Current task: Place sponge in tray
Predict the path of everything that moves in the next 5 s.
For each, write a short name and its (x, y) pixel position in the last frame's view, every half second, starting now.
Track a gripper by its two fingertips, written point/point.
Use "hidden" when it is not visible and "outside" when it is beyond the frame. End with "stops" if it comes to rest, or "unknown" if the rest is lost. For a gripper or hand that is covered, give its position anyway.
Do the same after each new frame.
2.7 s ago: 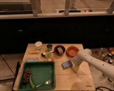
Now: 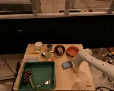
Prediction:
blue sponge: (67, 65) (67, 65) (67, 65) (67, 65) (67, 65) (67, 65) (66, 65) (65, 66) (65, 66) (64, 67) (63, 67)
robot's right gripper: (75, 71)/(69, 61) (75, 71)/(69, 61) (75, 70)/(69, 60) (75, 70)/(69, 60) (74, 70)/(67, 60) (72, 69)/(66, 61) (69, 67)/(67, 64) (69, 65)/(68, 65) (70, 65)/(69, 64) stops

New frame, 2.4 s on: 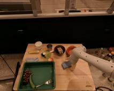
blue sponge: (67, 65) (66, 65) (66, 66) (65, 66) (64, 67) (63, 67) (63, 68) (62, 68) (61, 69) (60, 69) (60, 70)
robot's right gripper: (72, 70)/(66, 60) (70, 68)/(67, 63) (69, 65)/(68, 65) (69, 65)/(69, 64) (70, 64)/(70, 64) (70, 64)/(70, 63) (69, 64)/(69, 64) (67, 65)/(67, 64) (66, 66)/(65, 65) (63, 67)/(63, 66) (61, 68)/(60, 67)

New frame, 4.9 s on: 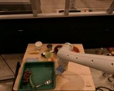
blue sponge: (60, 70) (59, 70) (57, 71) (56, 72) (55, 72) (54, 73) (52, 73) (51, 74) (50, 75) (48, 75) (47, 76)
robot's right gripper: (61, 68)/(61, 67) (59, 69)/(58, 68) (56, 70)/(56, 69) (54, 70)/(53, 70) (51, 70)/(50, 70) (49, 71)/(48, 70) (48, 72)/(48, 71) (48, 72)/(48, 72) stops

